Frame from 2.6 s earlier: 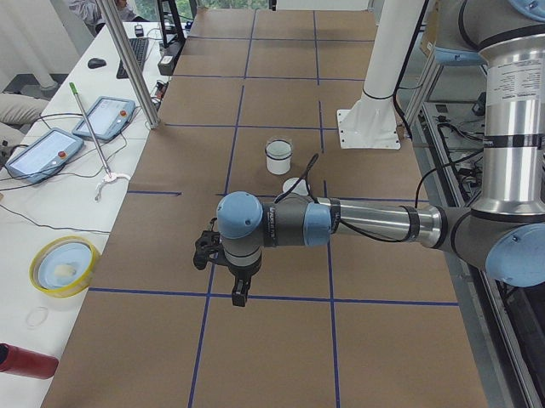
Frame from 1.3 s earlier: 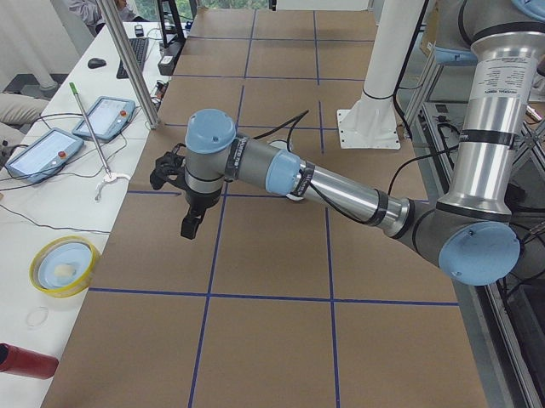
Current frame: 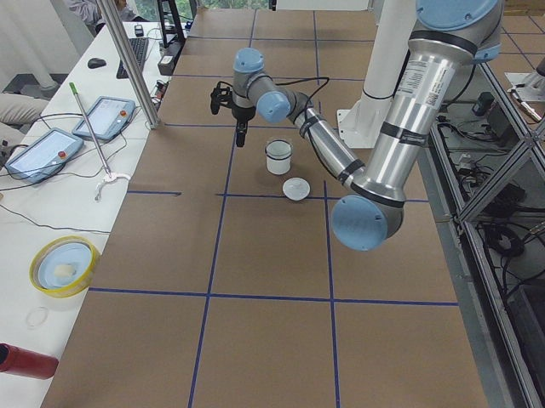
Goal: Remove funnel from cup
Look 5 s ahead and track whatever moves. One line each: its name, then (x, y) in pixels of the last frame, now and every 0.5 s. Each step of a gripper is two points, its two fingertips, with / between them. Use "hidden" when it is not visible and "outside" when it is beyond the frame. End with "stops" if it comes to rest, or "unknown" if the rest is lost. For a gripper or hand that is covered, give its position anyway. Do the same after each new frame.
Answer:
clear plastic funnel: (278, 148) (278, 148) (278, 148) (278, 148) (278, 148) (277, 146) (271, 135) (257, 123) (221, 134) (190, 144) (187, 153)
robot's left gripper: (244, 143)/(246, 124) (266, 137)/(265, 121) (274, 141)/(273, 129) (276, 141)/(275, 133) (276, 141)/(276, 134) (277, 138)/(276, 136) (277, 125)/(277, 125) (255, 110)/(254, 110) (212, 116)/(211, 115) (185, 133)/(184, 132) (183, 144)/(183, 144)

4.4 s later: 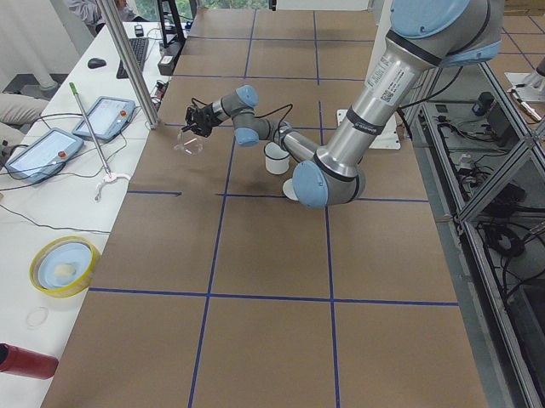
clear plastic funnel: (190, 143) (188, 152) (187, 156) stops
robot's left gripper: (186, 131)/(186, 130) (183, 144)/(182, 143) (188, 147)/(184, 142) (201, 138)/(194, 119) (235, 128)/(230, 108) (274, 153)/(272, 134) (300, 181)/(298, 163) (300, 190)/(299, 172) (297, 188)/(296, 173) (296, 189)/(296, 176) (297, 190)/(296, 178)

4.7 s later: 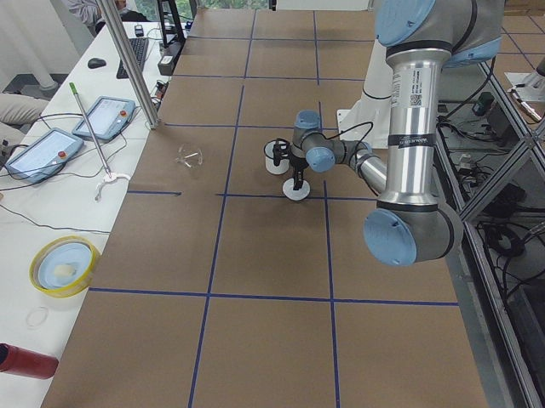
white round lid: (295, 189) (295, 187) (292, 180) (281, 159) (270, 139) (274, 143) (278, 146) stops
robot's left gripper: (297, 190)/(296, 178) (296, 189)/(296, 180) (293, 181)/(293, 174) (282, 156)/(282, 149) (270, 138)/(270, 132) (274, 142)/(273, 137) (278, 144)/(277, 138) (278, 145)/(278, 139) stops

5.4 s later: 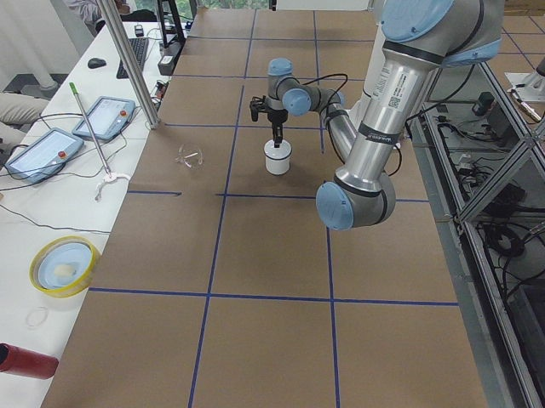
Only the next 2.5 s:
robot's left gripper: (277, 148)/(276, 140) (268, 147)/(269, 131) (237, 179)/(248, 161) (241, 268)/(252, 242) (263, 308)/(268, 276) (260, 305)/(265, 273)

